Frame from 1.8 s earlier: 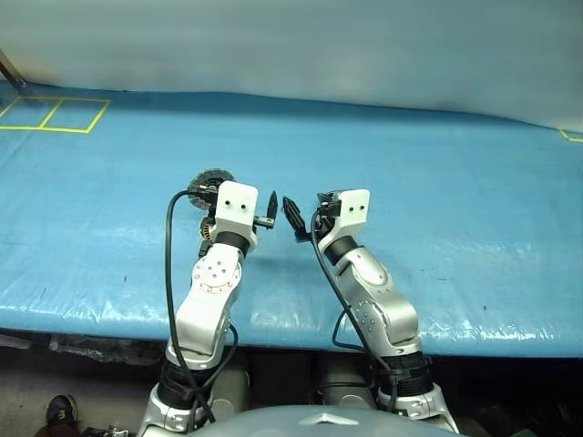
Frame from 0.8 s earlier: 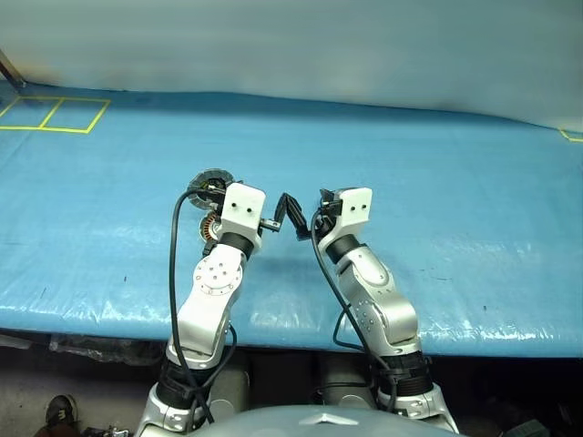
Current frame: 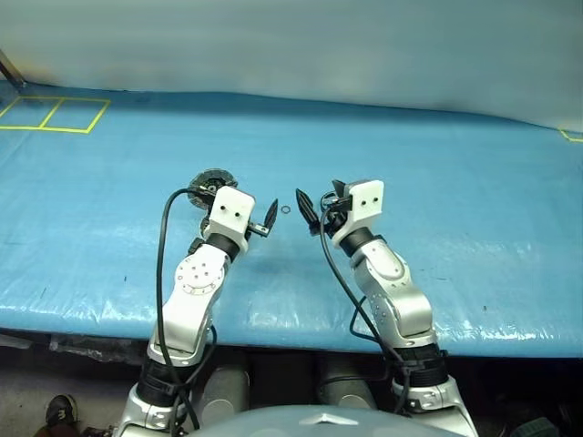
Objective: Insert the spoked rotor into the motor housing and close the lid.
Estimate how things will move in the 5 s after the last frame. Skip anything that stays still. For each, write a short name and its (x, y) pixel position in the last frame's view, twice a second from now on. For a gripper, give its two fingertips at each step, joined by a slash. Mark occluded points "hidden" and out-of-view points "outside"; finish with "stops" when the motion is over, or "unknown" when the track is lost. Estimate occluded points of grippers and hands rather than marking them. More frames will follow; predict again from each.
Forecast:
left gripper: (236, 184)/(277, 198) (242, 183)/(281, 200) (243, 183)/(282, 201) (243, 183)/(281, 201) (243, 184)/(281, 202) (242, 184)/(278, 204) (240, 188)/(263, 218) (227, 199)/(229, 236) (225, 210)/(214, 248) (230, 219)/(213, 256) (233, 226)/(212, 263)
right gripper: (296, 188)/(332, 179) (298, 189)/(334, 180) (297, 189)/(334, 180) (297, 190)/(334, 179) (297, 189)/(334, 178) (296, 191)/(332, 178) (297, 215)/(328, 191) (291, 243)/(316, 213) (290, 254)/(314, 221) (291, 252)/(317, 221) (293, 250)/(320, 220)

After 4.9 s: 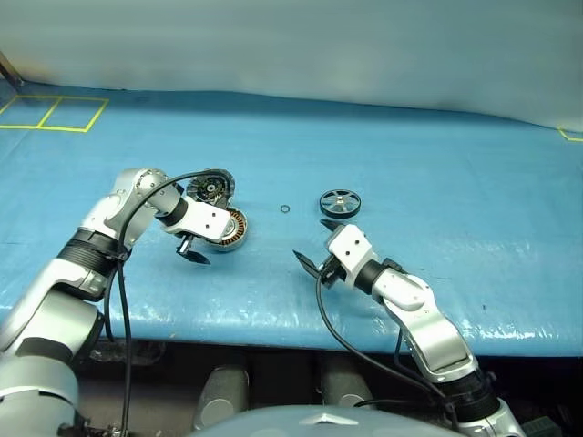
motor housing with copper coils: (224, 229) (230, 229) (236, 229) (251, 234) (264, 239) (269, 241) (272, 244) stops
round metal lid: (211, 188) (218, 188) (225, 188) (245, 192) (263, 196) (273, 198) (282, 201) stops
left gripper: (231, 227)/(210, 264) (237, 223)/(220, 257) (243, 219)/(229, 251) (256, 224)/(241, 254) (267, 229)/(250, 257) (271, 230)/(253, 262) (271, 231)/(252, 270) (249, 210)/(248, 246) (233, 188)/(252, 214) (238, 197)/(256, 221) (223, 218)/(243, 245)
right gripper: (292, 249)/(320, 219) (295, 254)/(322, 224) (298, 259)/(325, 228) (301, 262)/(327, 231) (302, 265)/(328, 234) (302, 265)/(327, 234) (301, 264)/(326, 232) (307, 268)/(331, 236) (315, 272)/(339, 241) (324, 259)/(351, 229) (324, 220)/(355, 198)

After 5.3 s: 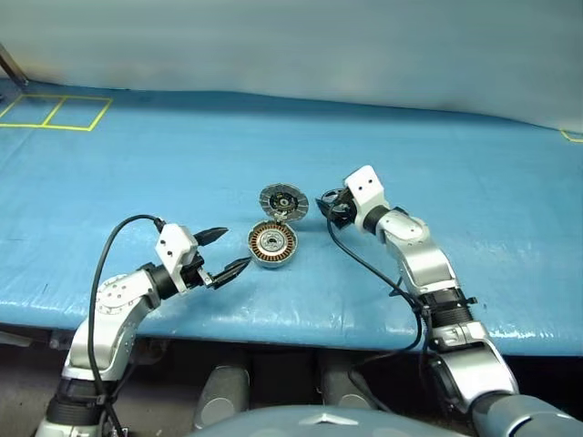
round metal lid: (284, 202) (280, 203) (276, 203) (272, 203) (271, 203) (273, 203) (276, 203) stops
spoked rotor: (341, 203) (339, 203) (335, 199) (334, 199) (337, 199) (345, 199) (348, 198) stops
small black ring washer: hidden hidden hidden hidden hidden (313, 199) (328, 219) (301, 229) (273, 240) (266, 240) (267, 243)
left gripper: (229, 229)/(252, 257) (228, 238)/(254, 263) (226, 244)/(252, 269) (223, 246)/(251, 269) (223, 244)/(251, 268) (229, 237)/(255, 263) (231, 231)/(255, 260) (225, 234)/(251, 263) (220, 237)/(246, 265) stops
right gripper: (315, 198)/(344, 183) (291, 209)/(311, 184) (283, 218)/(297, 194) (279, 221)/(291, 198) (286, 208)/(289, 204) (310, 201)/(314, 197) (326, 219)/(330, 215) (298, 230)/(302, 226) (271, 241)/(274, 236) (263, 241)/(266, 237) (264, 244)/(268, 239)

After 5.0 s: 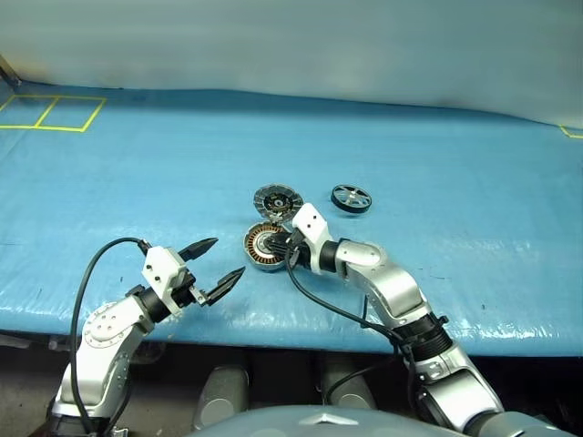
right gripper: (264, 244)/(268, 239) (264, 242)/(269, 236) (255, 255)/(276, 225) (257, 245)/(272, 229) (262, 239)/(265, 235) (263, 241)/(266, 237) (265, 243)/(267, 238) (266, 244)/(269, 240) (267, 245)/(271, 241) (321, 229)/(324, 222) (336, 193)/(344, 184)

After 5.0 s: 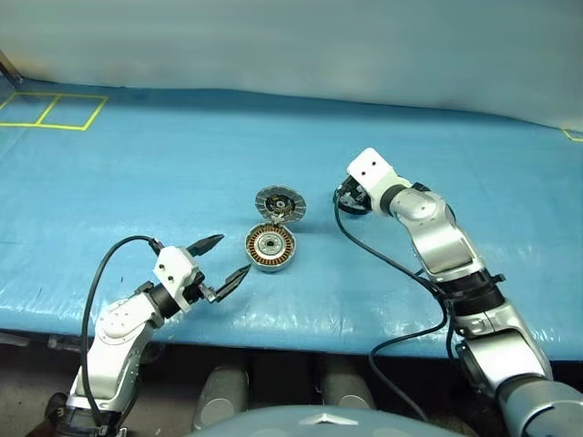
spoked rotor: (352, 200) (351, 201) (348, 203) (347, 204) (344, 203) (340, 202) (348, 212) (297, 240) (282, 238) (271, 235) (263, 228)
right gripper: (336, 193)/(344, 184) (340, 197)/(351, 188) (339, 206)/(346, 198) (340, 207)/(346, 199) (339, 207)/(345, 199) (337, 207)/(345, 199) (343, 215)/(352, 208) (297, 247)/(305, 232) (281, 243)/(290, 229) (272, 241)/(281, 227) (262, 233)/(271, 218)

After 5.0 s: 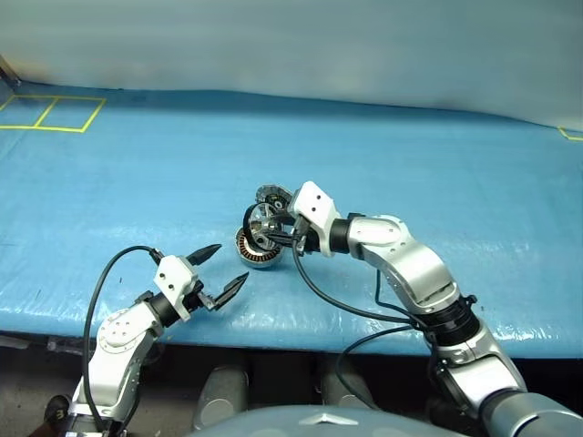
round metal lid: (277, 204) (277, 204) (277, 204) (277, 204) (277, 204) (277, 204) (272, 213) (258, 241) stops
spoked rotor: (263, 228) (264, 233) (264, 234) (259, 240) (259, 240) (259, 240) (259, 240) hidden hidden hidden hidden
right gripper: (262, 233)/(271, 218) (263, 239)/(272, 225) (262, 240)/(271, 226) (251, 249)/(271, 219) (302, 233)/(304, 228) (320, 193)/(324, 187) (275, 201)/(279, 197) (251, 242)/(254, 238) (245, 245)/(262, 226) stops

